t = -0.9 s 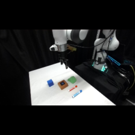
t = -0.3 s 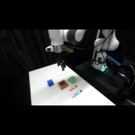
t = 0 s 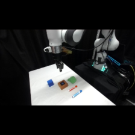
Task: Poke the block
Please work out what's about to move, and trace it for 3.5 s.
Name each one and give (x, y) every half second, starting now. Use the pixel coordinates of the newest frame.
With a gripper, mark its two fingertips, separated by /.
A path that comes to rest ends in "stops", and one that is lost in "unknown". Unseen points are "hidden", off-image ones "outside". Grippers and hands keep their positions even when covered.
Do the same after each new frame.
robot gripper: (58, 68)/(61, 71) (60, 71)/(60, 72) (61, 76)/(62, 77) (62, 81)/(63, 82) (63, 83)/(64, 84) (63, 78)/(65, 79) (63, 72)/(65, 75) (62, 68)/(66, 71)

